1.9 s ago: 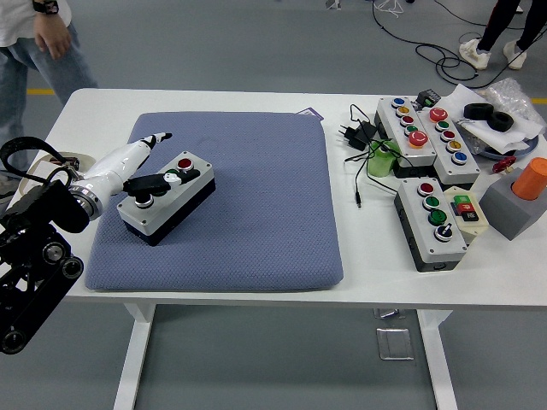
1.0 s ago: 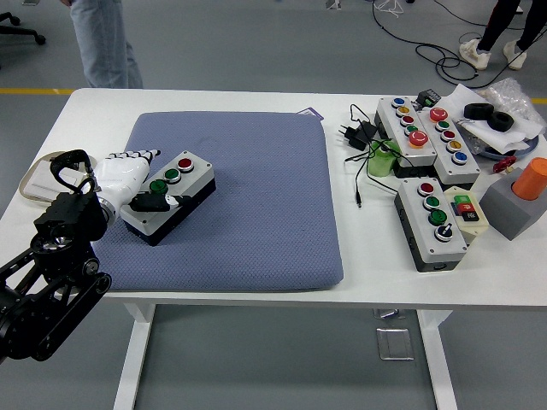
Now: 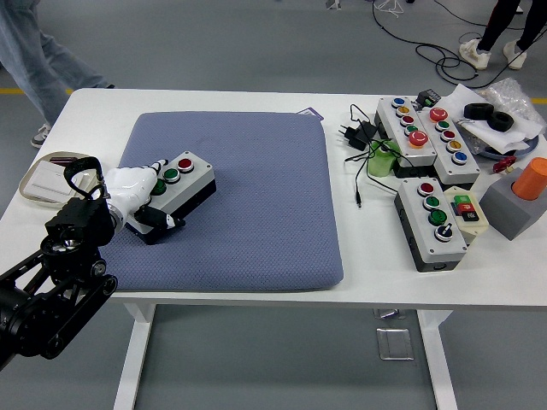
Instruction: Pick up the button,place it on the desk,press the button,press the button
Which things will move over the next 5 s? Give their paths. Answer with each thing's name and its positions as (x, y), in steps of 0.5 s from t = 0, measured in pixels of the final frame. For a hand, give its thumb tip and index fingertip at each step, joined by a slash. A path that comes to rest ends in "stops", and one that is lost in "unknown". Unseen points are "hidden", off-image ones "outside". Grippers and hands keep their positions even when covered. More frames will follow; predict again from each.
gray button box: (168, 197) (169, 198) (212, 187) (221, 214) (218, 219) stops
white and black robot hand: (184, 223)/(167, 162) (171, 222)/(168, 166) (204, 213)/(219, 155) (210, 237)/(236, 184) (212, 242)/(231, 190) (218, 237)/(229, 182) (218, 197)/(217, 131) (202, 133)/(188, 72) (203, 175)/(215, 161) (200, 202)/(220, 200) (209, 208)/(229, 204)

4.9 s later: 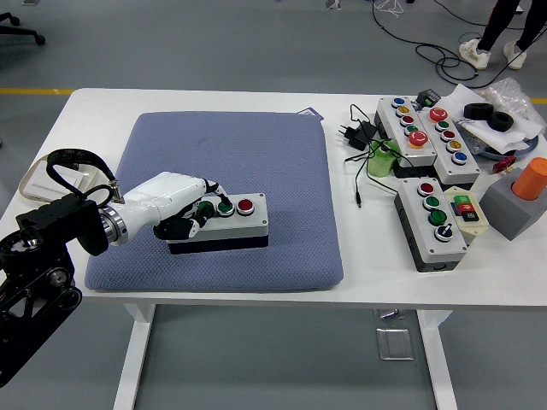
white and black robot hand: (209, 208)/(229, 205) (208, 204)/(229, 201) (211, 201)/(231, 195) (218, 197)/(238, 188) (230, 210)/(246, 201) (233, 215)/(248, 206) (226, 209)/(246, 202) (223, 211)/(244, 205) (224, 213)/(244, 207) stops

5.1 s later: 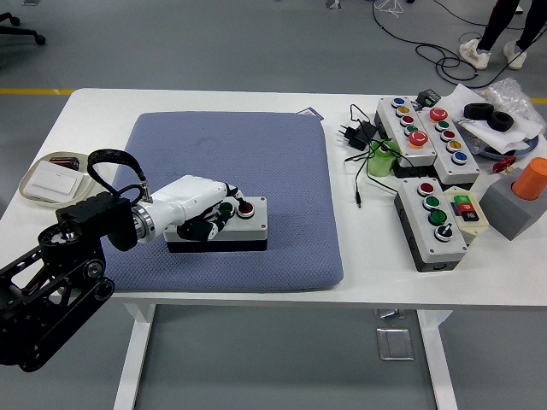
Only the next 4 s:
white and black robot hand: (227, 211)/(246, 207) (225, 220)/(243, 211) (209, 137)/(229, 120) (115, 71)/(113, 64) (66, 95)/(92, 100) (67, 97)/(95, 101) (62, 95)/(90, 98) (58, 97)/(86, 100) (55, 99)/(84, 102)

